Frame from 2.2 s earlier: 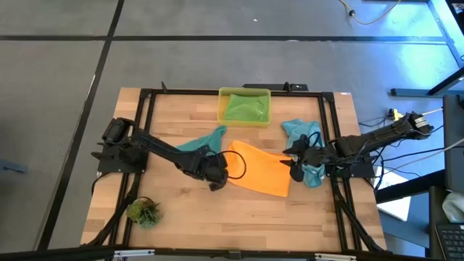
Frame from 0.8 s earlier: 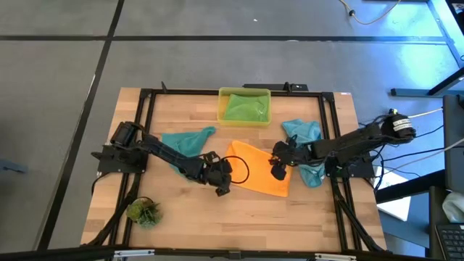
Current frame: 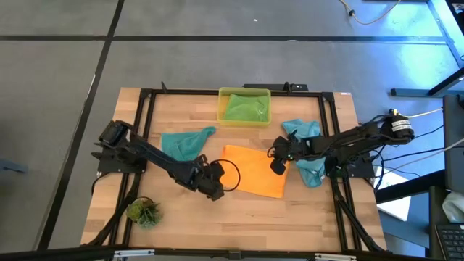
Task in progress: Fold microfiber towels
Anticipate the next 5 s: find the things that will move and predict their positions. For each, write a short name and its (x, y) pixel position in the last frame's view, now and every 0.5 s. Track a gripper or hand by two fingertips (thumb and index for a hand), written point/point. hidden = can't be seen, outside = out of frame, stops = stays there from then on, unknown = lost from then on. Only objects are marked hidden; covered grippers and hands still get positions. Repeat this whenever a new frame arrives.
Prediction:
orange microfiber towel: (252, 171) (252, 171) (250, 171) (245, 171) (241, 171) (241, 171) (241, 171) (241, 170) (240, 172) (239, 173) (239, 175)
robot's left gripper: (218, 173)/(220, 177) (250, 182)/(251, 186) (243, 187)/(244, 192) (222, 182)/(223, 187) (211, 174)/(213, 178) (203, 179)/(203, 179) (199, 171)/(200, 171) (201, 157)/(202, 157) (207, 150)/(207, 150) (242, 185)/(242, 185) (248, 210)/(248, 210)
robot's right gripper: (271, 155)/(273, 152) (265, 161)/(265, 157) (280, 160)/(280, 156) (281, 164)/(281, 160) (277, 168)/(277, 167) (274, 167)/(274, 166) (278, 163)/(278, 163) (277, 170)/(277, 170) (277, 187)/(277, 187) (277, 181)/(277, 181) (275, 176)/(275, 176)

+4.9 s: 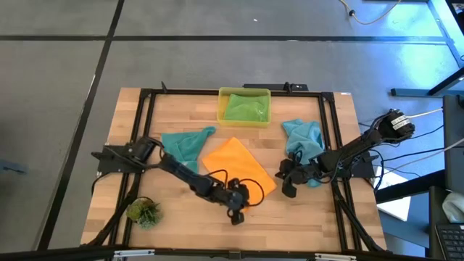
robot's left gripper: (248, 206)/(248, 206) (229, 216)/(229, 216) (223, 209)/(222, 211) (216, 207)/(213, 213) (216, 206)/(213, 210) (220, 205)/(218, 209) (219, 207)/(219, 207) (223, 206)/(223, 206) (225, 204)/(225, 204) (225, 196)/(225, 196) (228, 190)/(228, 190)
robot's right gripper: (275, 176)/(275, 176) (275, 177)/(275, 177) (273, 183)/(273, 183) (272, 183)/(272, 182) (271, 183)/(271, 182) (269, 182)/(269, 182) (274, 201)/(271, 193) (270, 205)/(266, 191) (260, 209)/(257, 197) (258, 205)/(255, 192) (252, 206)/(250, 193)

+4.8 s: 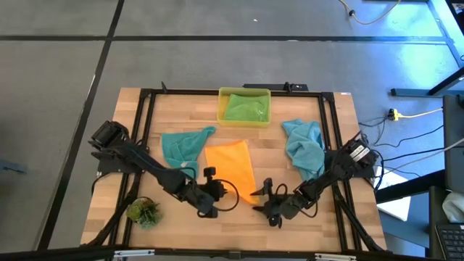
orange microfiber towel: (231, 172) (231, 171) (231, 170) (237, 184) (238, 192) (238, 186) (237, 180) (238, 175) (238, 172) stops
robot's left gripper: (227, 192)/(227, 192) (228, 189)/(228, 189) (226, 188)/(226, 188) (221, 210)/(221, 210) (216, 210)/(216, 210) (221, 191)/(221, 191) (218, 173)/(218, 173) (216, 164)/(216, 164) (216, 158)/(216, 161) (218, 159)/(219, 164) (221, 189)/(220, 194)
robot's right gripper: (253, 208)/(251, 195) (253, 202)/(252, 192) (256, 198)/(256, 195) (260, 212)/(260, 211) (255, 211)/(255, 211) (253, 193)/(253, 193) (255, 174)/(255, 174) (253, 164)/(253, 164) (254, 164)/(255, 159) (260, 163)/(261, 155) (260, 180)/(261, 173)

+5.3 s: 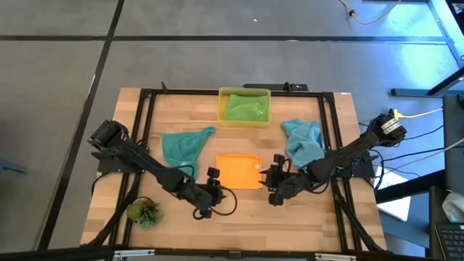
orange microfiber towel: (239, 171) (239, 171) (240, 171) (240, 170) (241, 169) (245, 167) (246, 166) (246, 166) (248, 163) (247, 145) (249, 104)
robot's left gripper: (227, 190)/(226, 196) (226, 183)/(224, 194) (223, 180)/(221, 191) (223, 173)/(222, 182) (222, 175)/(222, 179) (229, 177)/(229, 178) (234, 177)/(234, 177) (235, 177)/(235, 177) (235, 175)/(235, 175) (233, 138)/(233, 138) (233, 99)/(233, 99)
robot's right gripper: (259, 182)/(260, 174) (259, 181)/(260, 173) (259, 181)/(260, 173) (259, 181)/(260, 173) (259, 181)/(260, 173) (258, 191)/(257, 180) (257, 187)/(257, 172) (260, 184)/(260, 174) (263, 177)/(263, 176) (264, 141)/(265, 141) (266, 101)/(266, 101)

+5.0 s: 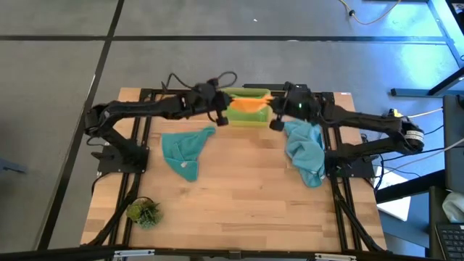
orange microfiber towel: (249, 104) (246, 97) (246, 94) (247, 98) (249, 106) (248, 110) stops
hand on the left: outside (196, 240)/(191, 235) (197, 239)/(192, 234) (199, 243)/(195, 237) (199, 254)/(197, 246) (196, 257)/(193, 248) outside outside outside outside outside
robot's left gripper: (233, 99)/(233, 99) (229, 85)/(229, 86) (229, 77)/(229, 77) (231, 93)/(231, 93) (230, 109)/(230, 109) (224, 107)/(224, 112) (236, 106)/(236, 111) (243, 102)/(242, 105) (245, 103)/(244, 106) (239, 102)/(239, 105) (222, 134)/(222, 137)
robot's right gripper: (266, 101)/(266, 101) (263, 90)/(263, 90) (263, 82)/(263, 82) (264, 96)/(264, 96) (263, 114)/(263, 113) (262, 125)/(262, 118) (255, 112)/(256, 104) (254, 117)/(254, 116) (250, 121)/(250, 120) (250, 113)/(250, 112) (258, 114)/(258, 114)

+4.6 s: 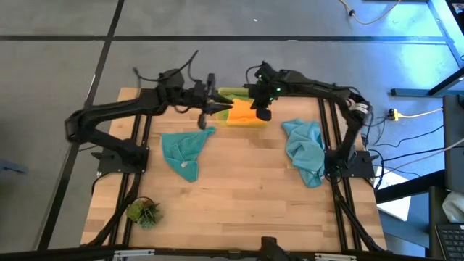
robot's left gripper: (234, 104)/(234, 106) (222, 143)/(222, 146) (219, 147)/(219, 149) (219, 145)/(219, 147) (217, 145)/(218, 147) (201, 150)/(201, 151) (175, 145)/(176, 150) (196, 153)/(196, 160) (195, 164)/(194, 170) stops
robot's right gripper: (251, 110)/(251, 109) (261, 119)/(261, 118) (268, 143)/(268, 142) (270, 147)/(270, 147) stops

